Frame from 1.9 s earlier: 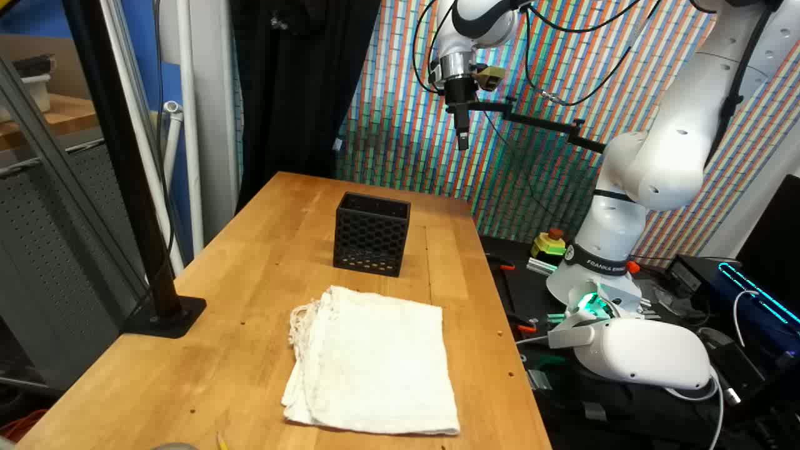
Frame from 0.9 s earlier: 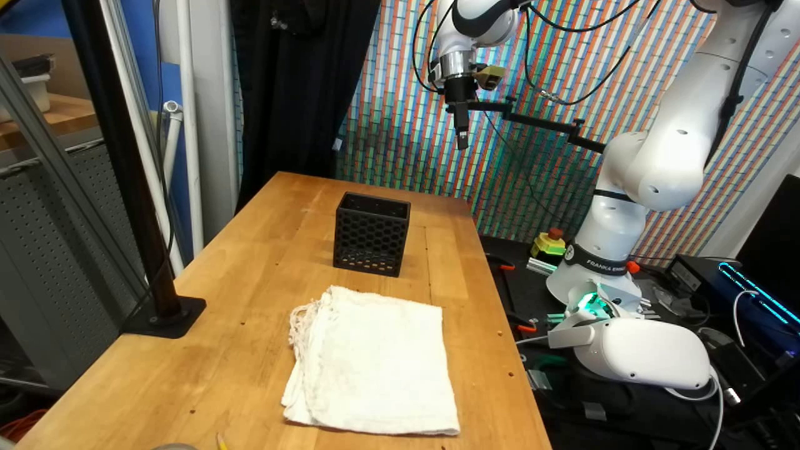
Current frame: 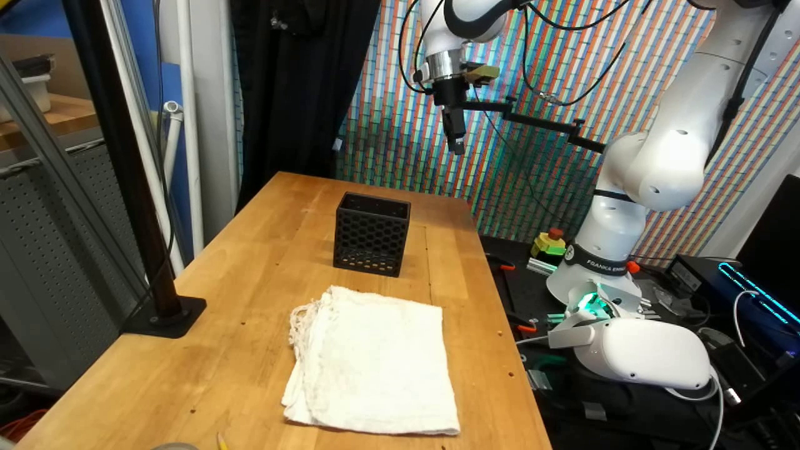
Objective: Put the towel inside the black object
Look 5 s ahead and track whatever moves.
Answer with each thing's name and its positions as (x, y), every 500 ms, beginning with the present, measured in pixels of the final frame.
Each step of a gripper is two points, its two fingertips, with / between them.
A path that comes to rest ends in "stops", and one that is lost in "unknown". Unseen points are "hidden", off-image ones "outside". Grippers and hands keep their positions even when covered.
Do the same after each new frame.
gripper: (453, 150)/(460, 154) (427, 135)/(442, 148) (395, 122)/(423, 140) (374, 129)/(413, 149) (371, 133)/(411, 152) (348, 155)/(394, 173) (310, 222)/(367, 232) (322, 291)/(384, 284) (335, 315)/(392, 301) (336, 340)/(390, 324) (343, 349)/(395, 332)

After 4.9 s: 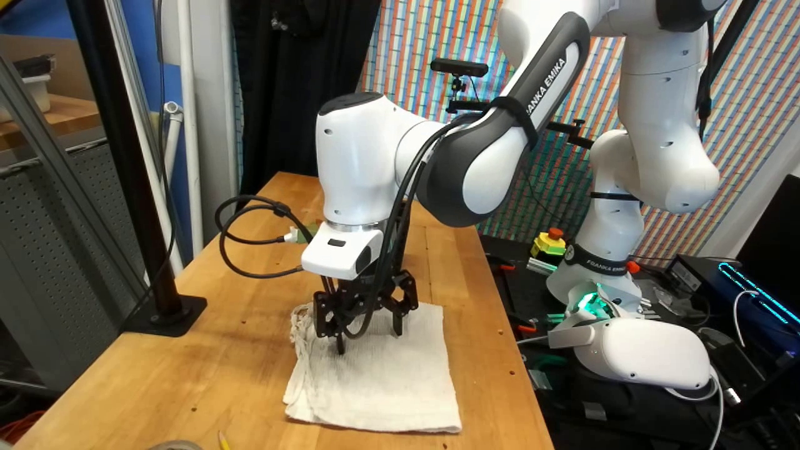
white towel: (371, 361) (376, 359) (351, 322) (326, 278) (338, 180) (355, 169) (364, 191) (370, 202) (375, 214) (391, 210) (395, 208)
black mesh basket: (371, 234) (371, 234) (371, 234) (371, 234) (371, 234) (371, 234) (373, 234) (376, 234) (380, 234) (393, 228) (396, 227)
gripper: (342, 349)/(395, 331) (350, 346)/(382, 336) (355, 330)/(364, 328) (328, 251)/(338, 251) (336, 138)/(346, 143) (359, 141)/(367, 145) (361, 180)/(369, 183) (367, 214)/(376, 216) (377, 205)/(385, 206) (395, 201)/(402, 202) (397, 207)/(404, 207)

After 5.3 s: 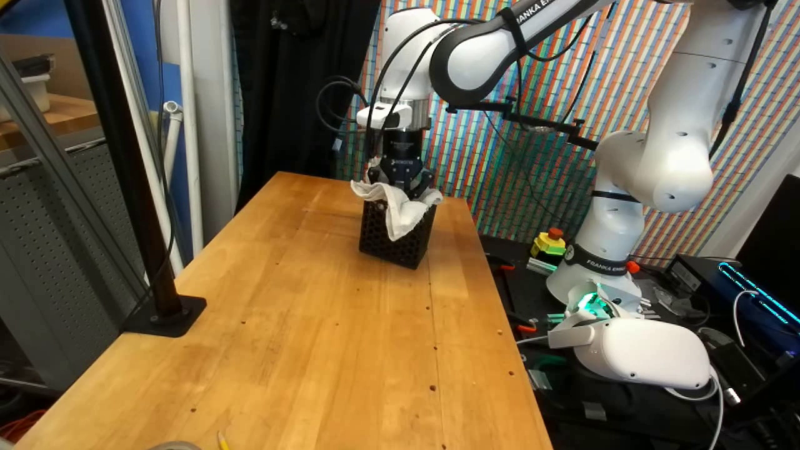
white towel: (396, 206) (395, 203) (394, 199) (394, 198) (394, 198) (394, 199) (390, 200) (385, 199) (379, 198) stops
black mesh basket: (398, 226) (396, 224) (396, 223) (396, 222) (396, 221) (395, 220) (392, 217) (387, 213) (382, 210) stops
gripper: (395, 214)/(403, 214) (394, 215)/(401, 215) (382, 178)/(409, 183) (385, 162)/(411, 168) (404, 178)/(405, 178) (401, 190)/(403, 190) (393, 194)/(394, 195) (387, 214)/(388, 215) (382, 213)/(383, 213) (378, 194)/(380, 195) (382, 154)/(383, 155)

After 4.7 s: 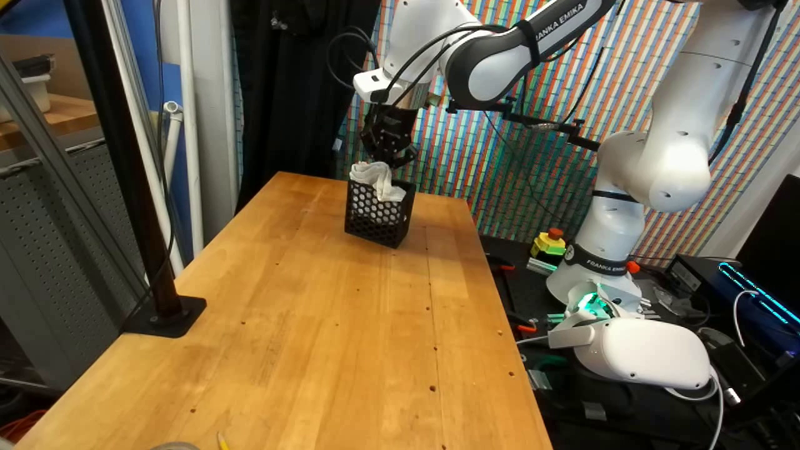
gripper: (379, 177)/(381, 178) (379, 134)/(381, 135) (364, 135)/(365, 136) (362, 178)/(364, 179) (379, 172)/(381, 173) (399, 181)/(400, 181) (398, 177)/(400, 178) (391, 164)/(392, 165) (383, 172)/(385, 172) (382, 184)/(384, 185) (386, 203)/(387, 204)

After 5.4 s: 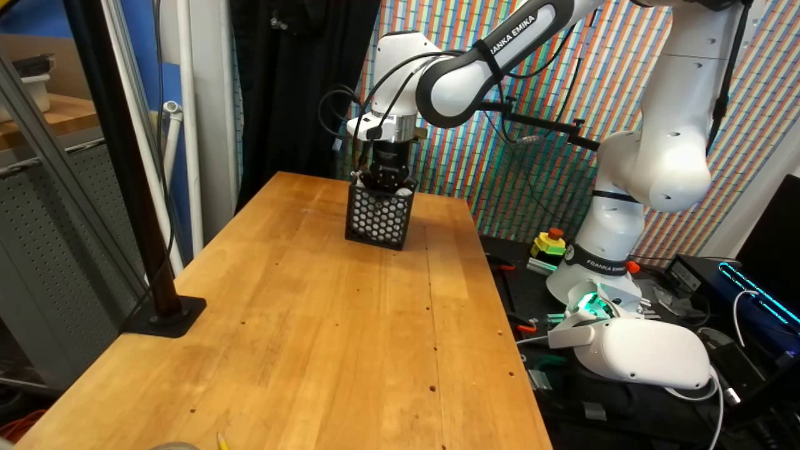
gripper: (385, 214)/(387, 215) (384, 219)/(385, 219) (382, 210)/(383, 210) (385, 174)/(386, 175) (386, 160)/(388, 161) (381, 169)/(382, 170) (377, 189)/(379, 189) (382, 213)/(384, 213) (378, 216)/(379, 216) (376, 211)/(378, 212) (371, 171)/(373, 172)

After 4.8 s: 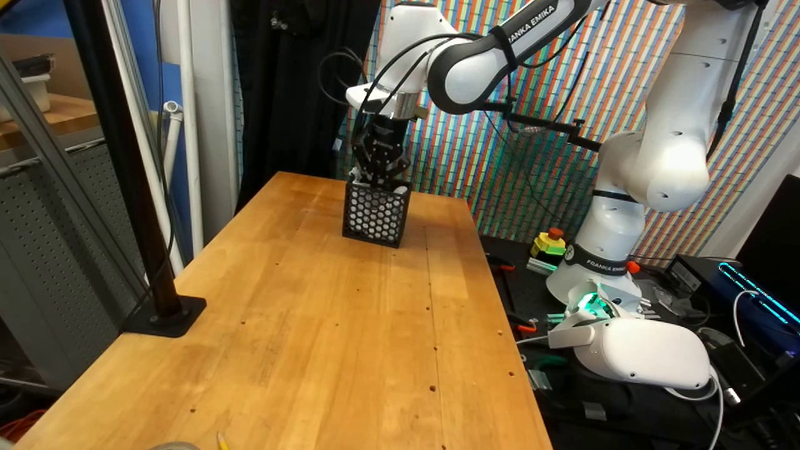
gripper: (372, 190)/(374, 191) (371, 149)/(373, 150) (360, 142)/(362, 144) (341, 154)/(359, 163) (329, 144)/(364, 163) (330, 152)/(365, 169) (334, 162)/(365, 176) (344, 169)/(355, 175) (349, 172)/(351, 173) (350, 174)/(351, 175) (359, 181)/(361, 182)

